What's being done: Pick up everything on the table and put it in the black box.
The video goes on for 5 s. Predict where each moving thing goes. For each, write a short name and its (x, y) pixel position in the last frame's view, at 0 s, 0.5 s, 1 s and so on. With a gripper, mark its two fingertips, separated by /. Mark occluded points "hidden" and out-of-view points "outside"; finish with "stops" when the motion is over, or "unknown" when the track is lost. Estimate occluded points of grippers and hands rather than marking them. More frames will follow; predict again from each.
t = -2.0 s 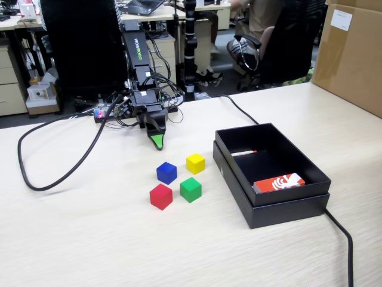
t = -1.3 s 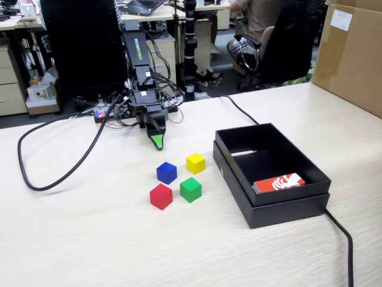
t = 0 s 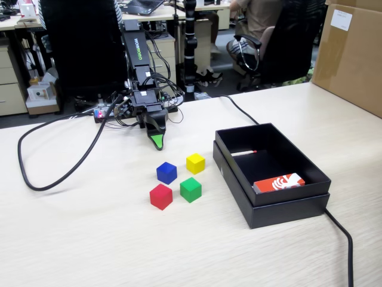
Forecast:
blue cube: (167, 173) (167, 173) (167, 173) (167, 173) (167, 173) (167, 173) (167, 173) (171, 165) (198, 134) (222, 133) (243, 153)
black robot gripper: (160, 149)/(161, 135) (160, 149)/(161, 135) (160, 149)/(161, 135) (160, 149)/(161, 135) (157, 143)/(160, 136) (158, 146)/(164, 149) (161, 159)/(170, 169) (167, 163)/(176, 175) (193, 137)/(207, 141) (206, 123)/(223, 124) (211, 118)/(229, 117)

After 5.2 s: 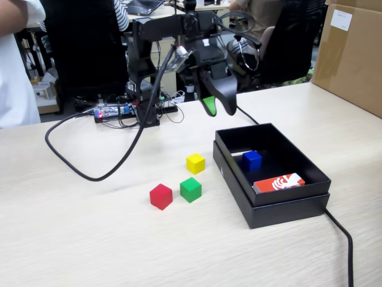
yellow cube: (196, 163) (196, 163) (220, 144) (252, 118) (252, 129) (252, 139) (252, 147) stops
green cube: (191, 190) (191, 190) (191, 190) (191, 190) (191, 190) (191, 190) (192, 186) (199, 168) (208, 154) (230, 155) (243, 158)
black robot gripper: (213, 115)/(232, 114) (185, 142)/(205, 152) (213, 137)/(232, 145) (246, 118)/(264, 120) (223, 135)/(241, 141) (201, 152)/(218, 162) (184, 164)/(201, 177) (193, 160)/(207, 170) (204, 157)/(216, 164) (225, 157)/(237, 165) (231, 150)/(244, 156)

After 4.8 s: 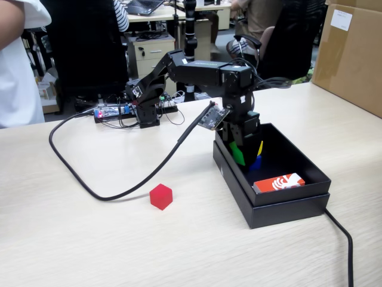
green cube: (243, 155) (243, 161) (242, 166) stops
red cube: (161, 197) (161, 197) (161, 197) (161, 196) (161, 195) (175, 187) (203, 173) (231, 159) (242, 154) stops
black robot gripper: (238, 157)/(249, 165) (222, 140)/(237, 143) (205, 132)/(222, 132) (184, 157)/(197, 163) (164, 183)/(171, 193) (169, 184)/(177, 195) (194, 167)/(206, 176) (219, 150)/(235, 157) (192, 126)/(203, 127) (154, 120)/(158, 117) (154, 145)/(154, 140)

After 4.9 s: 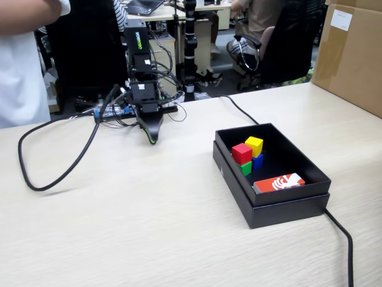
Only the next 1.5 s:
black robot gripper: (153, 144)/(154, 142) (154, 149)/(154, 135) stops

